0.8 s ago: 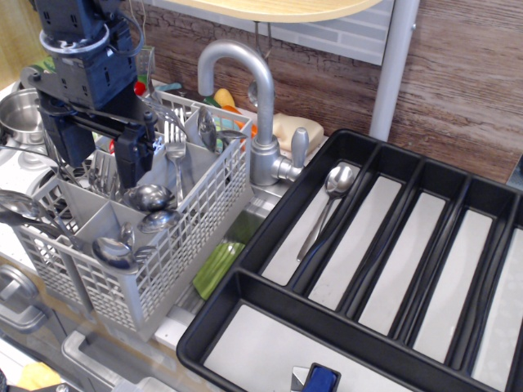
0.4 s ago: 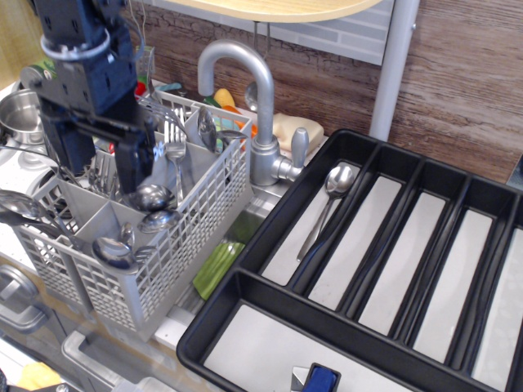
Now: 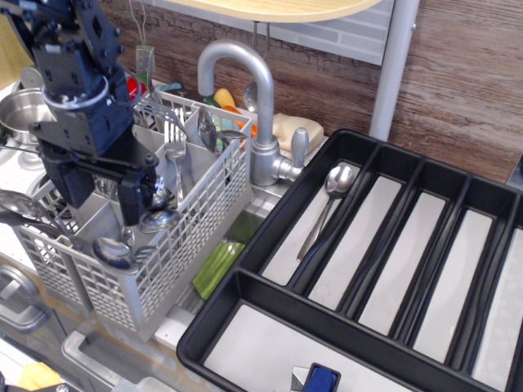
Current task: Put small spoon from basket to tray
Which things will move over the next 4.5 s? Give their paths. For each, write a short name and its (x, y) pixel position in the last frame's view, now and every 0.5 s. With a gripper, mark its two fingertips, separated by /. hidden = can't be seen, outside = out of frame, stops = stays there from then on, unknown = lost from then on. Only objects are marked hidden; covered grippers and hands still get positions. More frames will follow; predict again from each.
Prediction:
small metal spoon: (128, 268) (128, 268) (125, 267) (118, 265) (139, 238) (167, 205) (195, 172) (236, 175) (262, 203) (274, 214)
black robot gripper: (77, 207)/(131, 225) (82, 221)/(136, 237) (84, 230)/(134, 244) (93, 240)/(119, 247) (118, 205)/(135, 209) (147, 158)/(162, 163) (175, 112)/(188, 116) (220, 114)/(232, 119) (247, 150)/(258, 155) (257, 163)/(268, 168)

